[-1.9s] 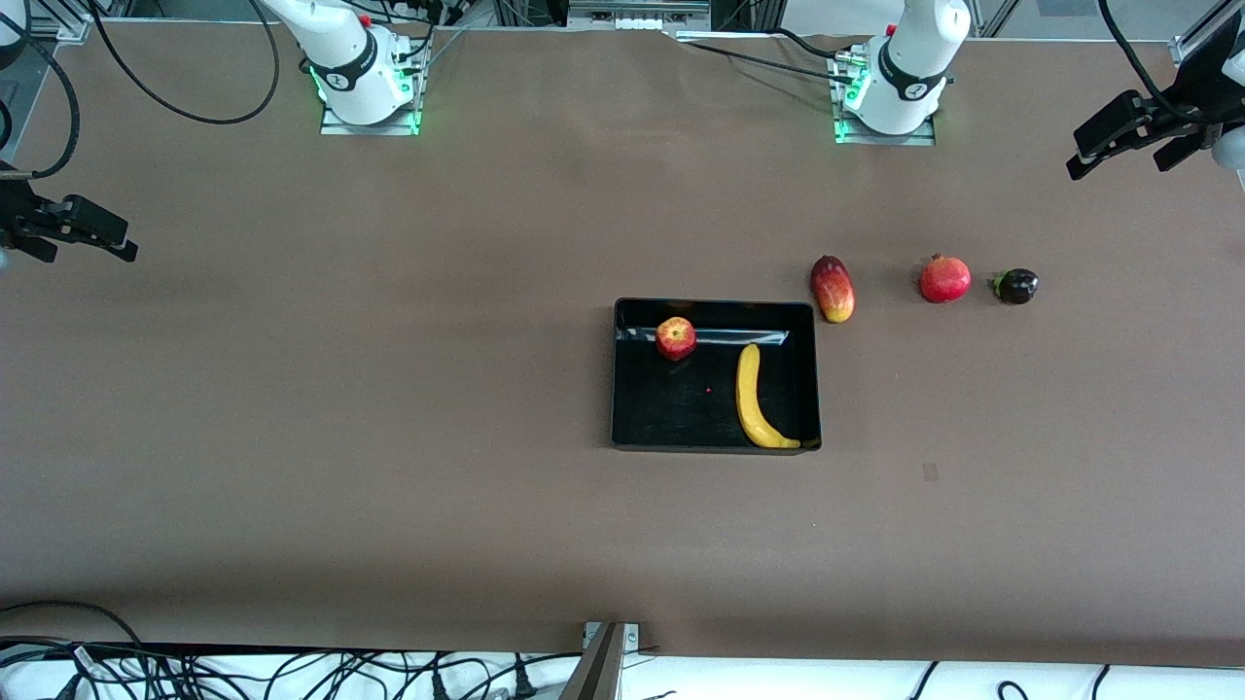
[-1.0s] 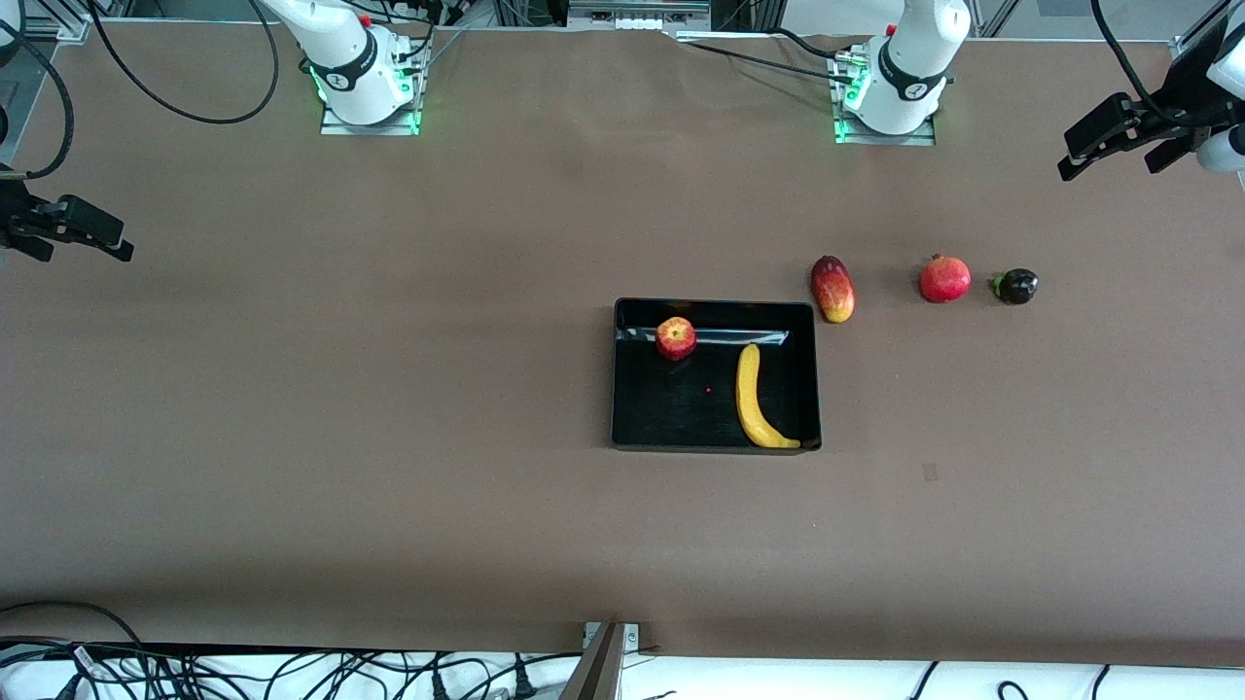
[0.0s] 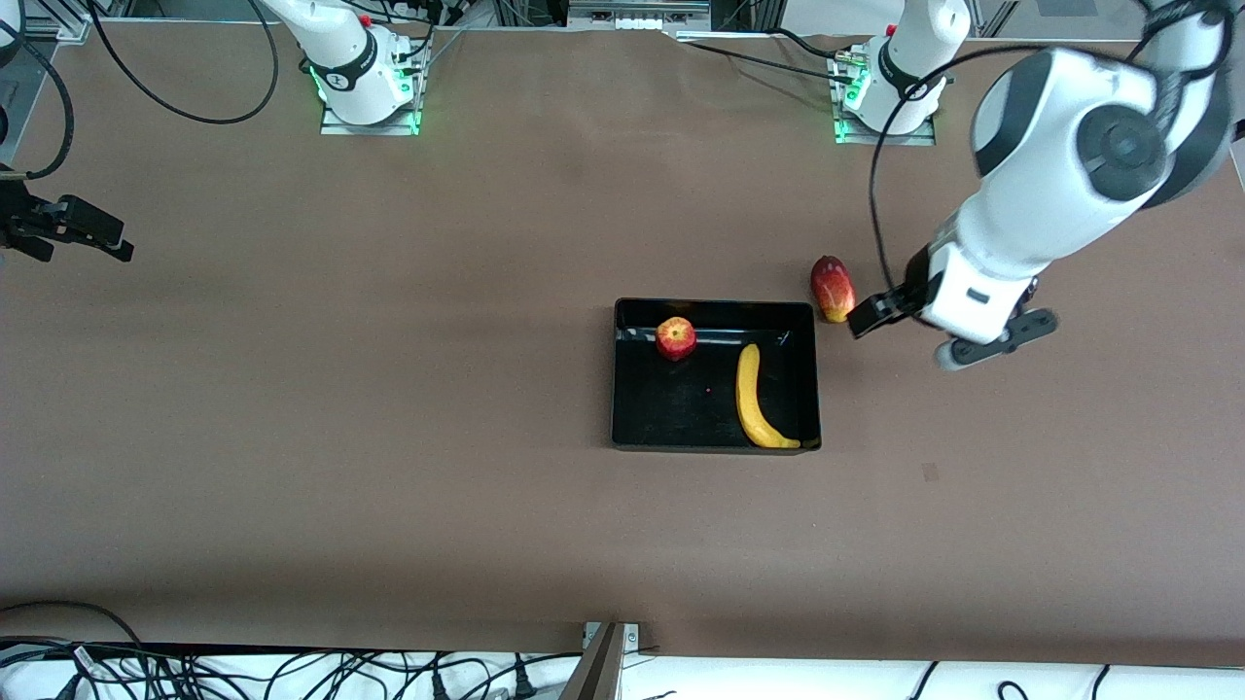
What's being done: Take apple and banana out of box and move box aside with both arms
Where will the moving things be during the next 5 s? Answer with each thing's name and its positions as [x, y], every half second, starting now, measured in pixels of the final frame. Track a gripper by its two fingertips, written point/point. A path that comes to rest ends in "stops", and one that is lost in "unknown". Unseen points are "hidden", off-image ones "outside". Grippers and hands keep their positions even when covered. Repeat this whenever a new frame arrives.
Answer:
red-yellow apple: [675, 338] [675, 338] [675, 338] [675, 338] hidden hidden hidden hidden hidden hidden [971, 424]
robot's left gripper: [856, 330]/[914, 309] [764, 357]/[819, 335] [703, 352]/[753, 331] [653, 340]/[701, 323] [645, 347]/[692, 331] [644, 353]/[689, 337] [645, 348]/[690, 333] [650, 346]/[681, 334] [655, 341]/[688, 328] [770, 364]/[808, 352] [937, 408]/[976, 405]

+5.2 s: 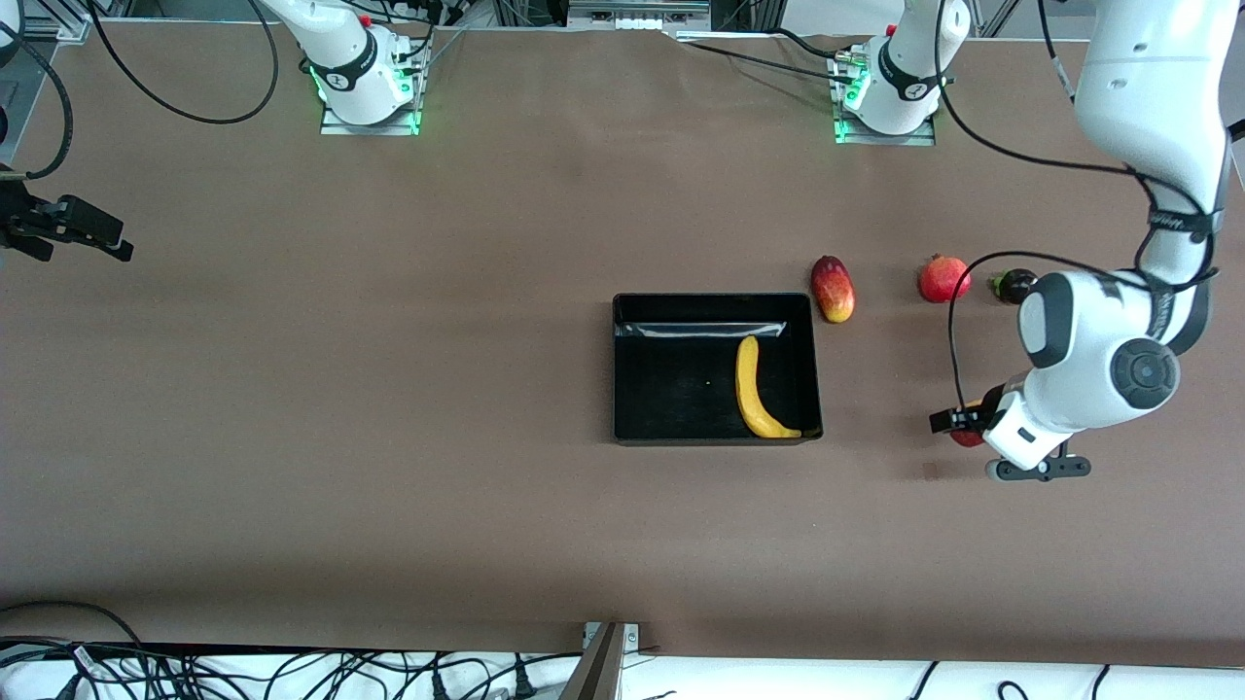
red-yellow apple: [971, 424] [953, 452] [960, 460] stops
yellow banana: [757, 393] [757, 393] [757, 393] [757, 393] [757, 393] [757, 393] [757, 393] [757, 393] hidden hidden [821, 356]
robot's left gripper: [941, 427]/[979, 425] [927, 460]/[962, 457] [934, 463]/[969, 460] [955, 469]/[1009, 460] [852, 450]/[904, 429] [716, 394]/[765, 370] [722, 384]/[771, 365] [731, 387]/[779, 370] [740, 384]/[759, 377] [741, 380]/[759, 375] [805, 356]/[826, 351]

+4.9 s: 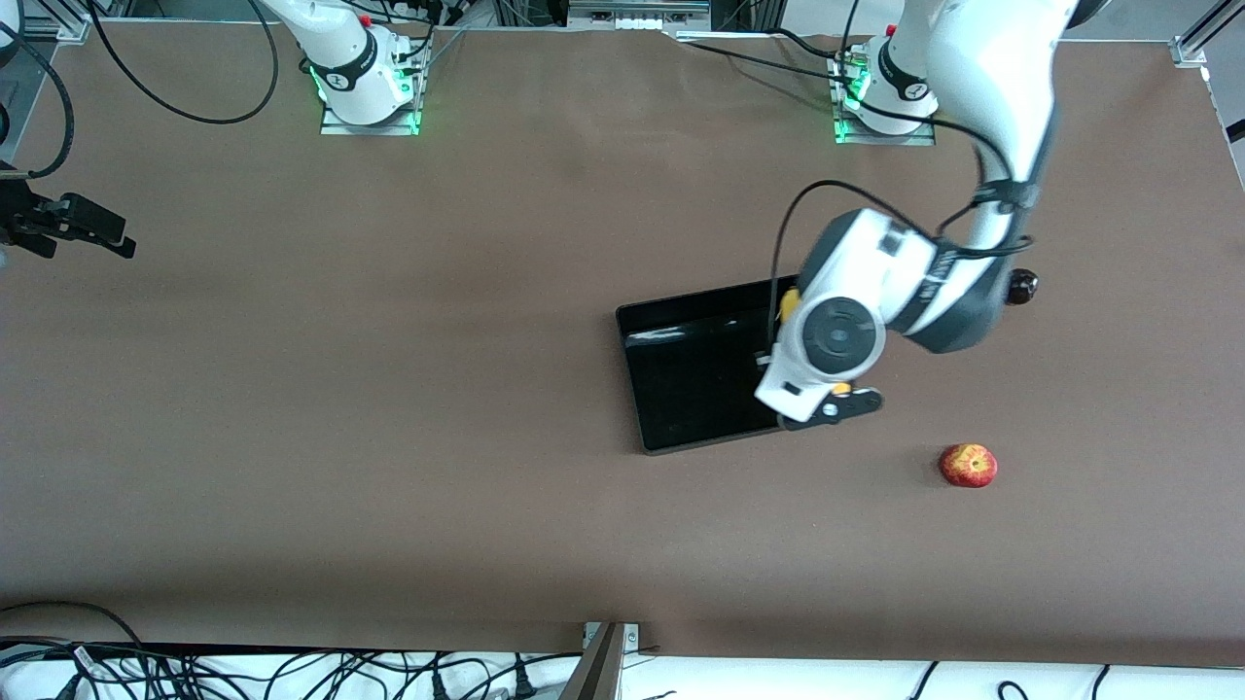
yellow banana: [805, 352] [948, 392] [1053, 428] [1036, 452] [1030, 457] stops
black rectangular box: [729, 364] [729, 364] [729, 364] [729, 364] [729, 364] [729, 364] [695, 375] [616, 403] [537, 400] [459, 377] [380, 354]
robot's left gripper: [789, 355]/[810, 349] [986, 379]/[1009, 379] [1027, 424]/[1049, 425] [1006, 453]/[1026, 454] [997, 459]/[1017, 460] [991, 459]/[1032, 461] [1026, 435]/[1086, 435] [1051, 372]/[1120, 372] [1058, 256]/[1140, 259] [1076, 209]/[1161, 213] [1080, 209]/[1166, 214]
robot's right gripper: [55, 250]/[128, 251] [82, 248]/[152, 246] [237, 303]/[305, 285] [431, 388]/[491, 362] [561, 391]/[617, 369] [598, 380]/[640, 368] [615, 378]/[617, 377] [539, 398]/[542, 398] [349, 390]/[352, 390] [236, 345]/[239, 345] [254, 335]/[257, 335]

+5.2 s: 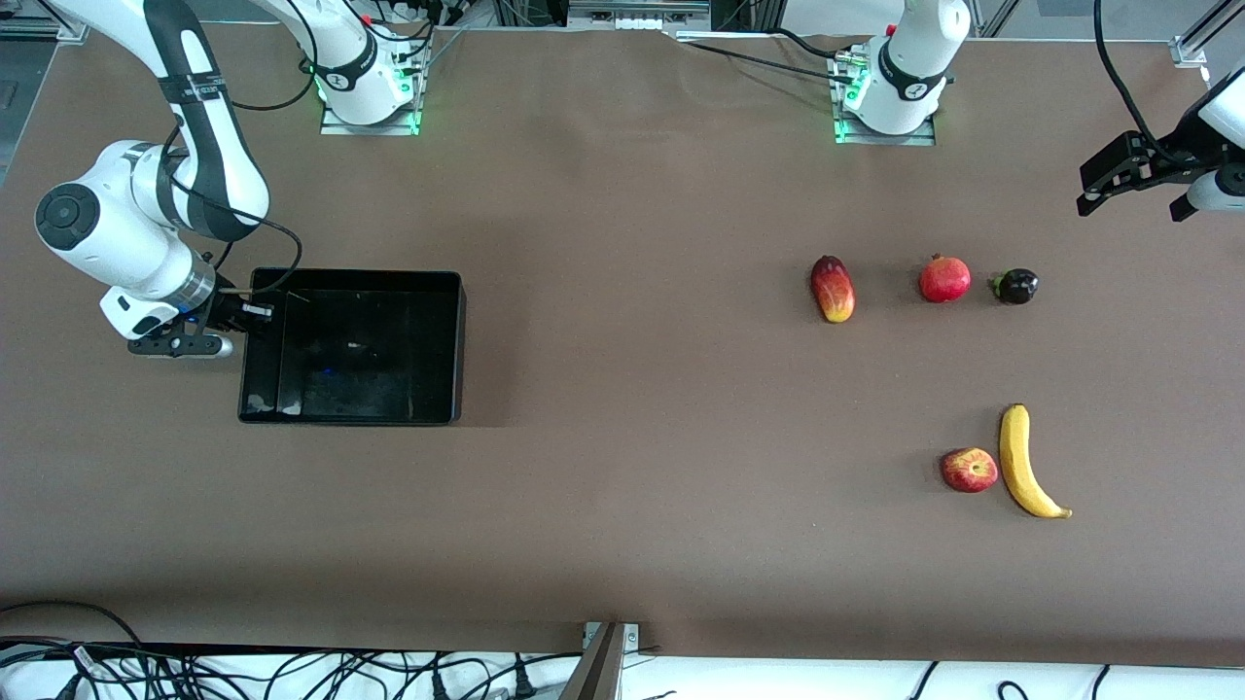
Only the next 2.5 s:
robot's right gripper: [260, 334]/[262, 335] [253, 328]/[272, 328] [199, 316]/[255, 315] [68, 271]/[144, 269] [27, 260]/[108, 261] [18, 236]/[99, 240]

